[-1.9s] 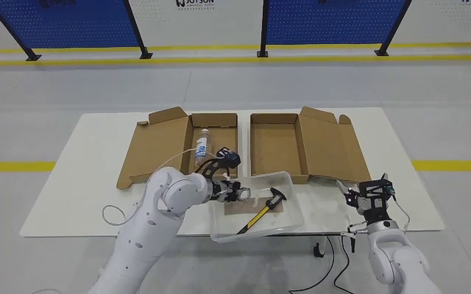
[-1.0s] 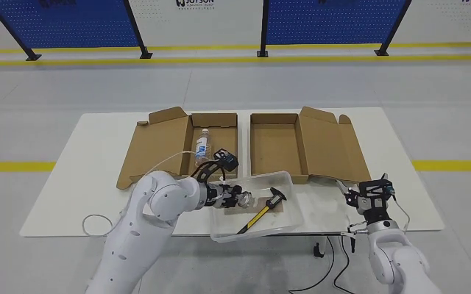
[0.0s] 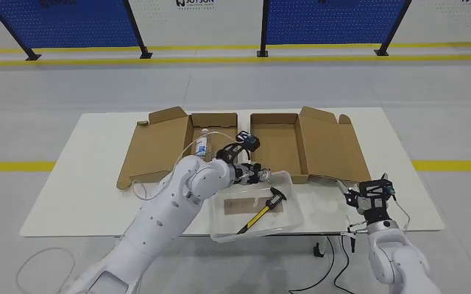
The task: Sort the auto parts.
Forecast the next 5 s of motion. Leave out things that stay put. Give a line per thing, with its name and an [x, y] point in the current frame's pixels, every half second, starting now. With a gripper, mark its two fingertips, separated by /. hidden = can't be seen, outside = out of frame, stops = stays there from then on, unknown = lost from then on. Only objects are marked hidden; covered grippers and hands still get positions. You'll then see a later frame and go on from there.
white tape roll: [263, 175] [267, 164] [268, 157] [268, 160] stops
robot's left gripper: [260, 172]/[261, 172] [262, 160]/[263, 160] [264, 153]/[264, 154] [263, 157]/[263, 157] [262, 155]/[264, 157] [263, 148]/[267, 150] [255, 128]/[271, 136] [213, 125]/[254, 136] [152, 141]/[199, 139] [137, 162]/[186, 167] [125, 176]/[173, 182]

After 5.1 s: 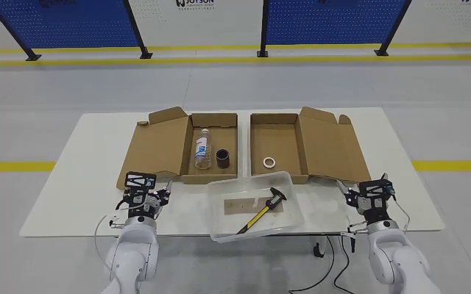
robot's right gripper: [337, 180]/[385, 175] [317, 174]/[362, 155] [288, 208]/[311, 167] [292, 222]/[300, 175] [293, 214]/[302, 167] [287, 207]/[293, 161] [278, 211]/[279, 168] [280, 211]/[280, 168] [282, 212]/[277, 171] [276, 215]/[269, 186] [274, 211]/[269, 193]

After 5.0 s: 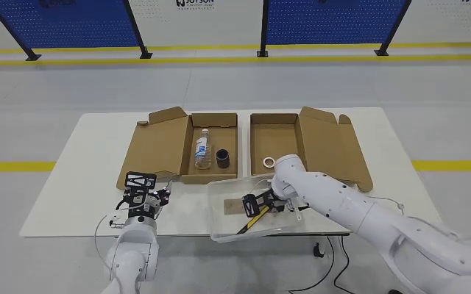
yellow and black hammer: [263, 211] [259, 211] [253, 210] [247, 212] [243, 209] [244, 202] [245, 195] [249, 189] [252, 179] [261, 156] [276, 131]
robot's right gripper: [274, 211]/[269, 193] [270, 208]/[266, 195] [265, 208]/[262, 199] [258, 211]/[255, 202] [256, 207]/[254, 197] [255, 204]/[253, 193] [255, 199]/[255, 188] [255, 193]/[256, 181] [255, 194]/[257, 183] [261, 160]/[266, 150] [281, 144]/[287, 136]

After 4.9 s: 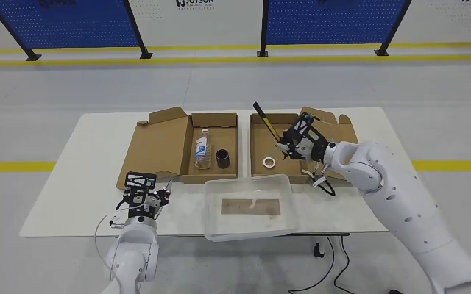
yellow and black hammer: [274, 132] [284, 127] [283, 129] [282, 129] [284, 131] [284, 136] [281, 150] stops
robot's right gripper: [277, 144]/[284, 136] [289, 139]/[296, 133] [288, 141]/[295, 135] [285, 141]/[293, 137] [287, 141]/[295, 139] [286, 149]/[296, 148] [273, 142]/[303, 139] [273, 125]/[305, 114] [297, 142]/[334, 132] [322, 158]/[363, 147] [322, 158]/[364, 147]

